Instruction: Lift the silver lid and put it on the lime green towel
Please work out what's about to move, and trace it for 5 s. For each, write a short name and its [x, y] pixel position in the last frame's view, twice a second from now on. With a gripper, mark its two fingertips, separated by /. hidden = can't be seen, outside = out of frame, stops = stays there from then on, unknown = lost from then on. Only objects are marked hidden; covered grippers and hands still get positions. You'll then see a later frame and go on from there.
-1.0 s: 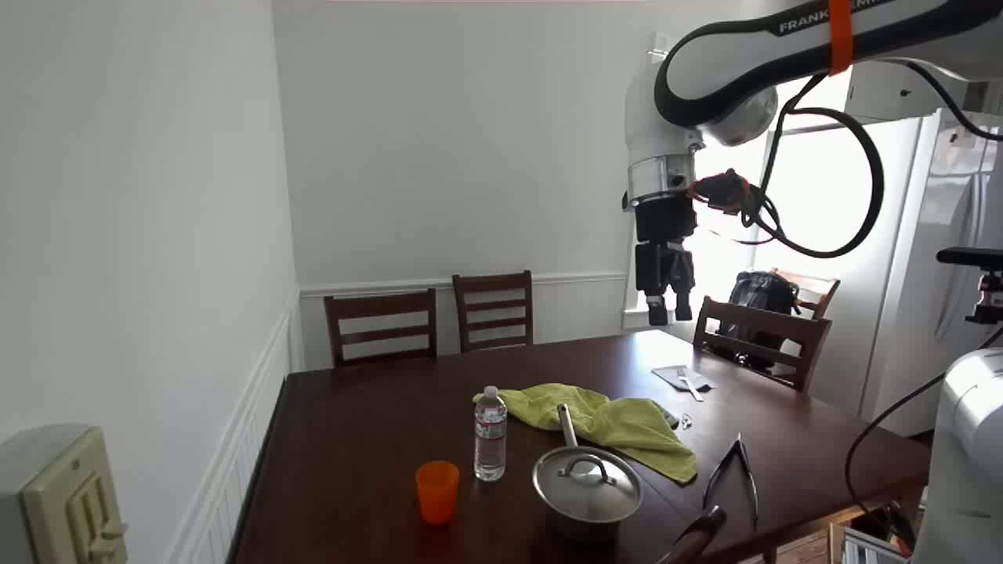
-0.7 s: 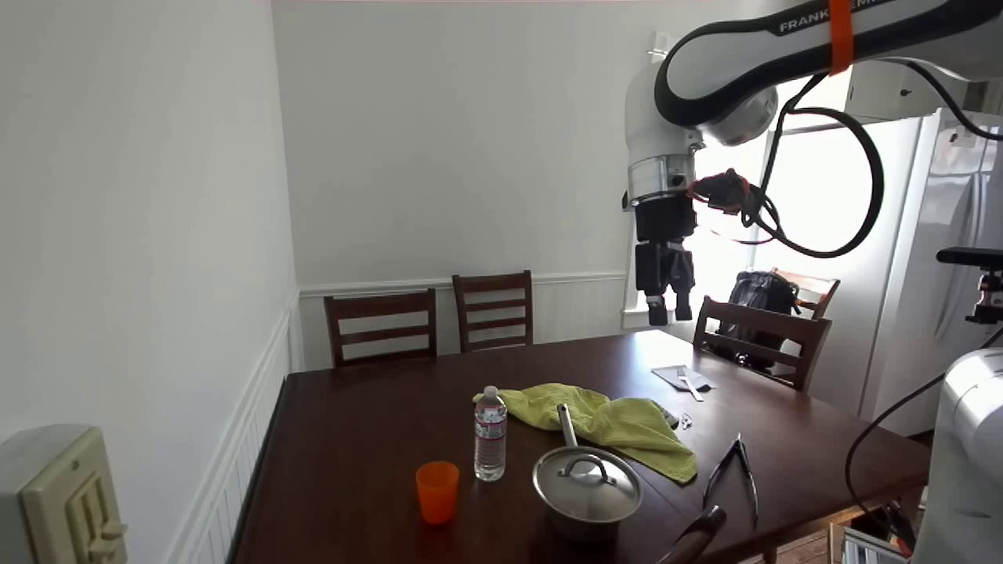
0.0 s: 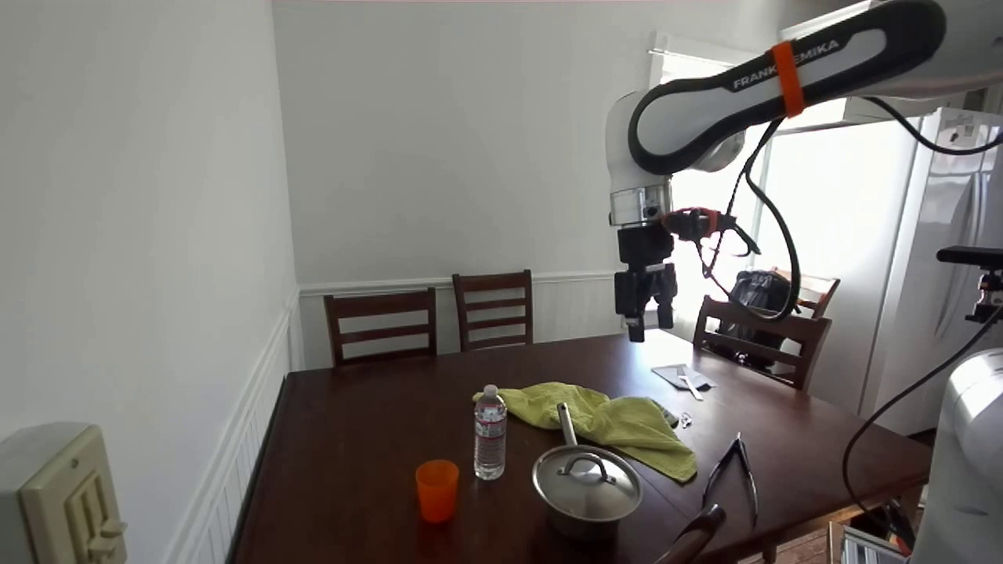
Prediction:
silver pot lid: [588, 483] [588, 483] [588, 483] [588, 483] [588, 483] [588, 483] [588, 483] [588, 483] [590, 451] [624, 394] [647, 380]
gripper: [666, 327]/[639, 340] [634, 368]/[622, 393] [622, 374]/[612, 396] [603, 414]/[599, 438] [590, 445]/[587, 475] [606, 446]/[604, 475] [596, 445]/[595, 471] [587, 455]/[586, 465] [586, 441]/[585, 446] [635, 368]/[632, 370] [646, 366]/[643, 367]

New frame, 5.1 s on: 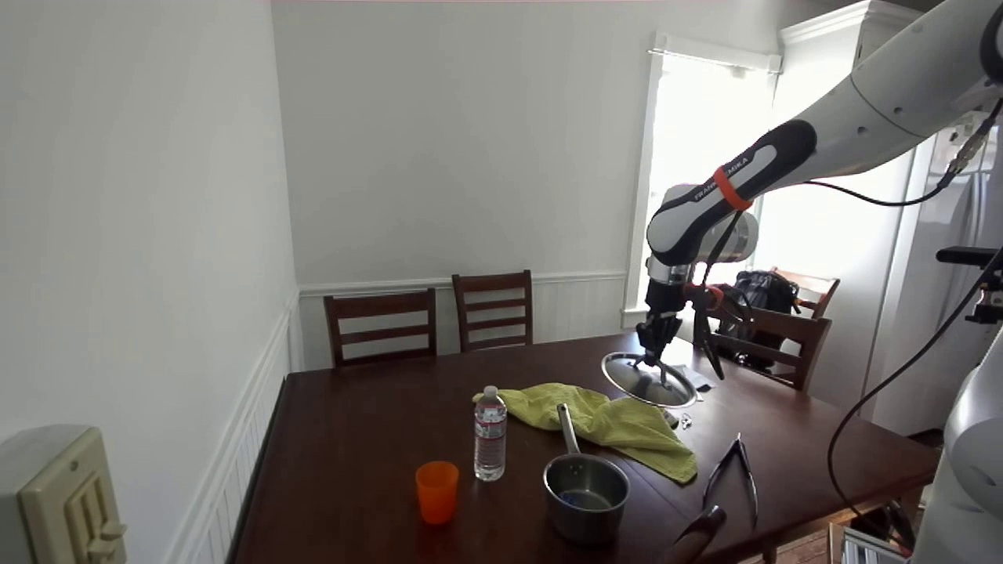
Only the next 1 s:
silver pot lid: [649, 379] [690, 394] [646, 407]
gripper: [653, 363]/[650, 365] [696, 379]/[691, 379] [648, 379]/[642, 378]

